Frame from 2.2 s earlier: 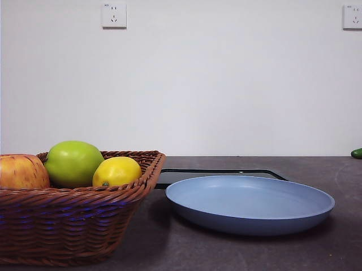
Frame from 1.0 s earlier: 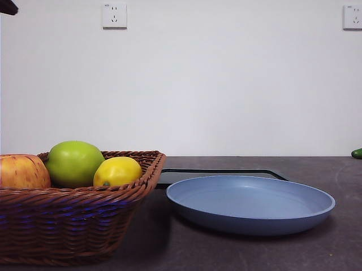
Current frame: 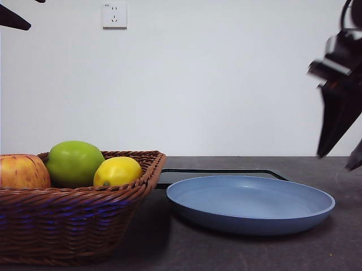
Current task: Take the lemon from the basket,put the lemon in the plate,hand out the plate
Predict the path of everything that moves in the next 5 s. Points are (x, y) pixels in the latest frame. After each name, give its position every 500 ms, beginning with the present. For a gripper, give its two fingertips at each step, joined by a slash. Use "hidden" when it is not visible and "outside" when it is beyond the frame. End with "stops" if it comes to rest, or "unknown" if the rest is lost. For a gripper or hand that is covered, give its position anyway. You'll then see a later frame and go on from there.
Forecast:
yellow lemon: (117, 174) (117, 174) (117, 174) (115, 175) (104, 177) (102, 152) (173, 57) (216, 83) (225, 106) (215, 121) (208, 141)
blue plate: (250, 205) (252, 201) (264, 173) (277, 129) (281, 120) (281, 125) (265, 130) (239, 120) (238, 126) (228, 132) (222, 149)
left gripper: (29, 27)/(45, 1) (31, 36)/(46, 10) (46, 79)/(67, 58) (81, 142)/(114, 129) (95, 175)/(134, 173) (93, 152)/(135, 154) (156, 59)/(205, 51) (199, 85)/(248, 75) outside outside outside
right gripper: (320, 156)/(347, 169) (309, 196)/(332, 202) (323, 162)/(330, 167) (340, 119)/(346, 125) (346, 111)/(352, 118) (346, 114)/(352, 121) (330, 121)/(336, 127) (305, 115)/(312, 121) (301, 119)/(308, 125) (278, 126)/(283, 131) (266, 145)/(271, 150)

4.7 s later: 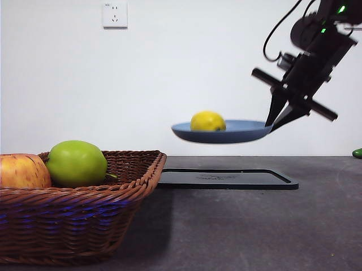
yellow lemon: (208, 124) (208, 152) (210, 163) stops
blue plate: (222, 132) (223, 160) (223, 172) stops
left gripper: outside outside outside outside outside (7, 19)/(11, 14) (5, 7)/(9, 1) outside outside outside outside
right gripper: (266, 127)/(270, 132) (266, 157)/(271, 161) (265, 151)/(279, 157) (278, 69)/(286, 73) outside (341, 10)/(343, 15) (340, 10)/(342, 15) (341, 7)/(343, 12) stops

